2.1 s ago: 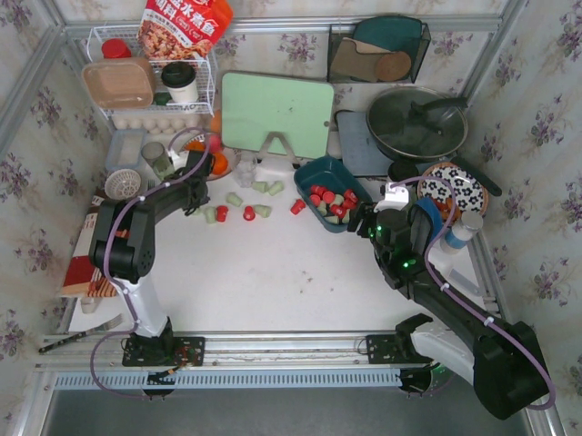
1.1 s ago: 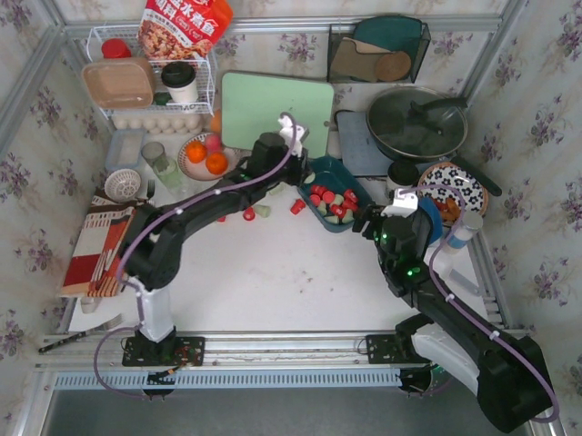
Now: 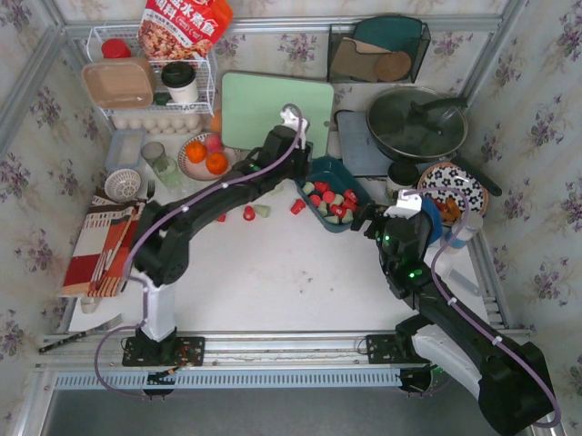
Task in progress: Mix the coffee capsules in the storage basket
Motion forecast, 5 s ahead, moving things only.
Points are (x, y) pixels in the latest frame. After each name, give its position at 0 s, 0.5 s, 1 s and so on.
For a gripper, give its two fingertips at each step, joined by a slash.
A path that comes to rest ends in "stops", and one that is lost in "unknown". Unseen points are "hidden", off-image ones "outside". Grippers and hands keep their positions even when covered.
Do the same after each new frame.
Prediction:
green coffee capsule: hidden hidden hidden hidden hidden hidden (291, 167) (320, 163) hidden (310, 179) (310, 179)
robot's left gripper: (296, 162)/(310, 166) (208, 204)/(228, 204) (196, 225)/(212, 223) (202, 218)/(214, 215) (208, 212)/(214, 211) (213, 200)/(217, 199) (285, 175)/(289, 176) (315, 169)/(319, 171) (309, 175)/(319, 178) (276, 162)/(300, 168) (211, 193)/(238, 191)

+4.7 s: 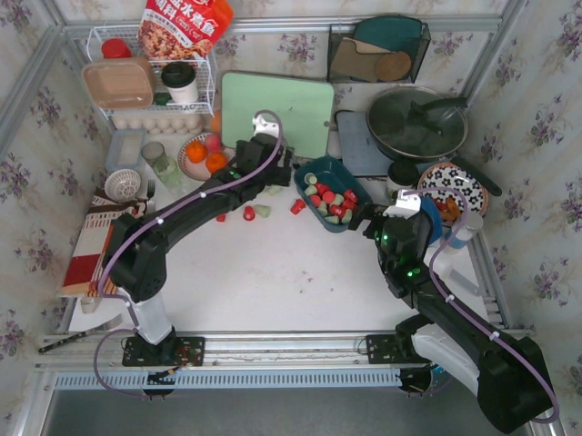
red coffee capsule: (222, 213) (222, 213) (220, 215) (223, 211) hidden (335, 186) stops
robot's left gripper: (253, 166)/(284, 171) (208, 200)/(229, 199) (211, 217)/(223, 215) (220, 212)/(228, 211) (293, 173)/(300, 175) (311, 174)/(336, 184) (277, 187)/(305, 195) (237, 226)/(268, 227) (219, 241)/(250, 241) (210, 243)/(241, 242) (207, 244)/(238, 243)
robot's right gripper: (355, 206)/(386, 212) (355, 208)/(385, 213) (354, 208)/(385, 213) (354, 208)/(385, 213) (354, 208)/(385, 213) (355, 207)/(385, 213) (350, 208)/(380, 212) (339, 212)/(366, 213) (317, 197)/(344, 201) (284, 196)/(308, 204) (285, 205)/(304, 215)

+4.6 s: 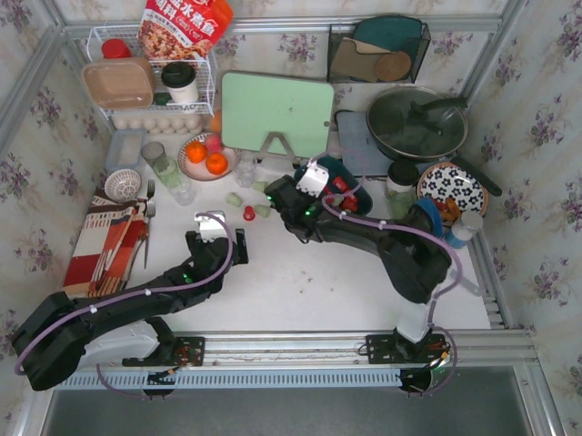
robot's right gripper: (282, 197)/(305, 206) (287, 206)/(304, 215) (297, 207)/(305, 211) (288, 204)/(296, 206) (271, 187)/(279, 187) (318, 174)/(326, 175) (326, 186)/(334, 188) (327, 185)/(342, 189) (306, 182)/(327, 182) (260, 201)/(276, 194) (255, 210)/(269, 202)

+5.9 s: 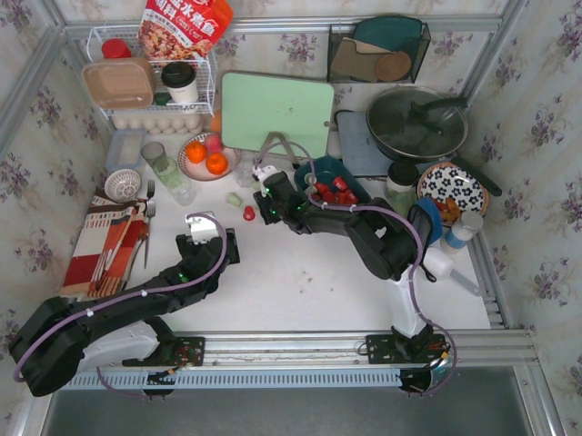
green coffee capsule: (261, 208) hidden hidden hidden hidden hidden (328, 182) (328, 182) (328, 182) (328, 182) hidden
robot's right gripper: (262, 213)/(270, 208) (278, 192)/(288, 187) (326, 182)/(337, 181) (333, 184)/(344, 184) (323, 174)/(343, 174) (303, 178)/(322, 175) (270, 192)/(287, 185) (243, 208)/(258, 200) (243, 212)/(252, 207) (251, 201)/(257, 198) (306, 180)/(314, 178)

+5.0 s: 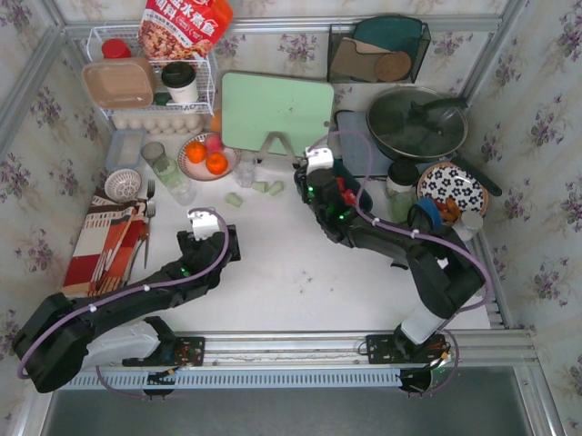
green coffee capsule: (234, 199) (234, 199) (234, 199) (234, 199) hidden hidden hidden hidden hidden hidden (309, 188)
robot's left gripper: (199, 244)/(230, 241) (201, 239)/(233, 235) (212, 225)/(244, 223) (211, 215)/(243, 211) (219, 204)/(246, 200) (219, 202)/(245, 198) (221, 202)/(241, 198) (223, 204)/(236, 202) (227, 204)/(238, 201) (283, 169)/(294, 170) (309, 174)/(327, 180)
robot's right gripper: (305, 180)/(313, 178) (329, 170)/(336, 170) (316, 160)/(328, 159) (318, 157)/(337, 155) (332, 191)/(352, 188) (332, 191)/(351, 187) (330, 193)/(349, 188) (329, 193)/(348, 188) (330, 193)/(349, 189) (341, 192)/(361, 189) (344, 190)/(365, 188)

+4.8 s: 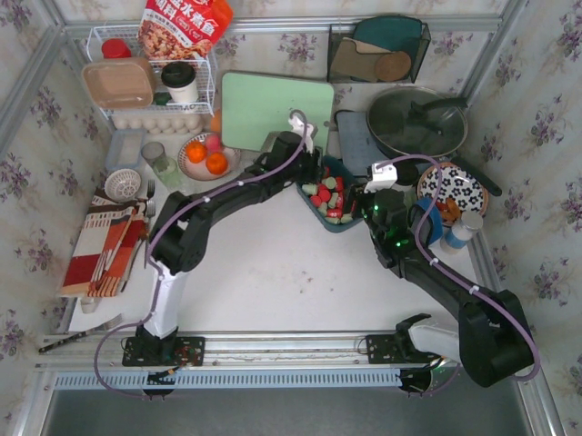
green coffee capsule: hidden (276, 188) (276, 188) hidden hidden hidden (275, 191) (284, 188) (297, 183) hidden hidden
robot's left gripper: (312, 167)/(326, 171) (289, 167)/(312, 173) (264, 176)/(283, 181) (270, 183)/(283, 187) (270, 188)/(280, 191) (271, 188)/(280, 191) (271, 189)/(278, 191) (269, 189)/(276, 191) (278, 186)/(285, 189) (312, 177)/(319, 180) (327, 209)/(337, 213)

